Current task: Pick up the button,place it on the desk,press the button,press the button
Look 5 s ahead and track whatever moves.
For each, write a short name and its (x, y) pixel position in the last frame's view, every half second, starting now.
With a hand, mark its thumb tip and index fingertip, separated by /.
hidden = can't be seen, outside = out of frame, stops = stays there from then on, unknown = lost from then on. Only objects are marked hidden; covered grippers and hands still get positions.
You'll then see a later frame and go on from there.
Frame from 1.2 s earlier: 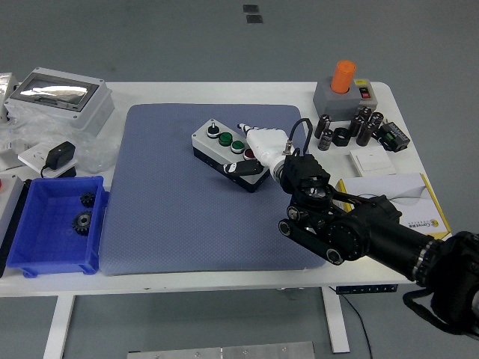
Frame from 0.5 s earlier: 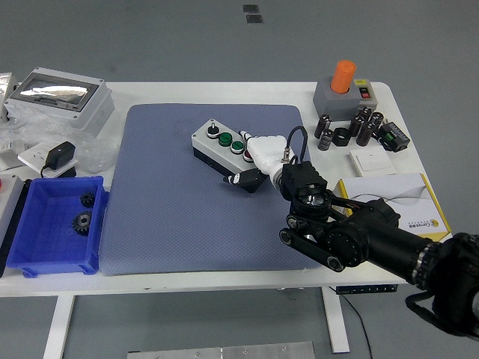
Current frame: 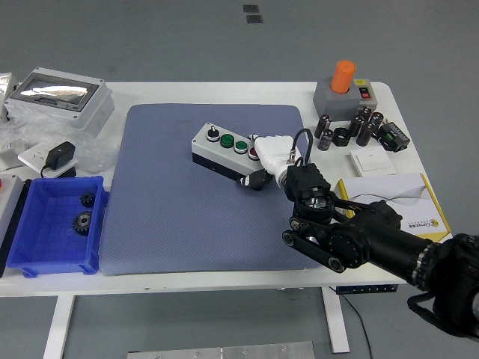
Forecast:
grey push-button box: (231, 155) (229, 155) (226, 155) (203, 154) (183, 172) (198, 192) (204, 199) (205, 201) (207, 197) stops
white five-fingered robot hand: (238, 180)/(249, 137) (236, 179)/(248, 137) (232, 179)/(245, 137) (210, 178)/(225, 136) (196, 196)/(201, 150) (213, 214)/(213, 167) (218, 220)/(217, 174) (219, 222)/(217, 176) (221, 218)/(219, 171) (223, 218)/(219, 169) (226, 214)/(225, 162)

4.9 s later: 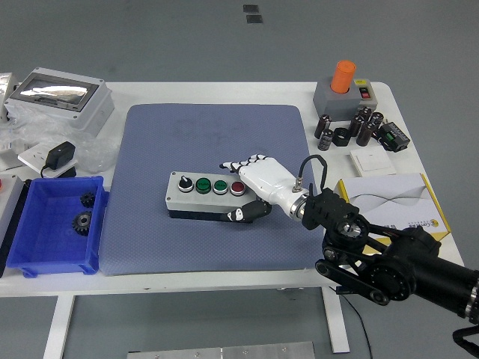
white five-fingered robot hand: (221, 217)/(220, 166) (245, 201)/(247, 144) (238, 206)/(236, 155) (235, 199)/(236, 182) (240, 201)/(238, 185) (239, 199)/(234, 185) (238, 197)/(232, 185) (245, 191)/(242, 177) (260, 147)/(257, 131) (288, 140)/(301, 107) (322, 134)/(341, 94)

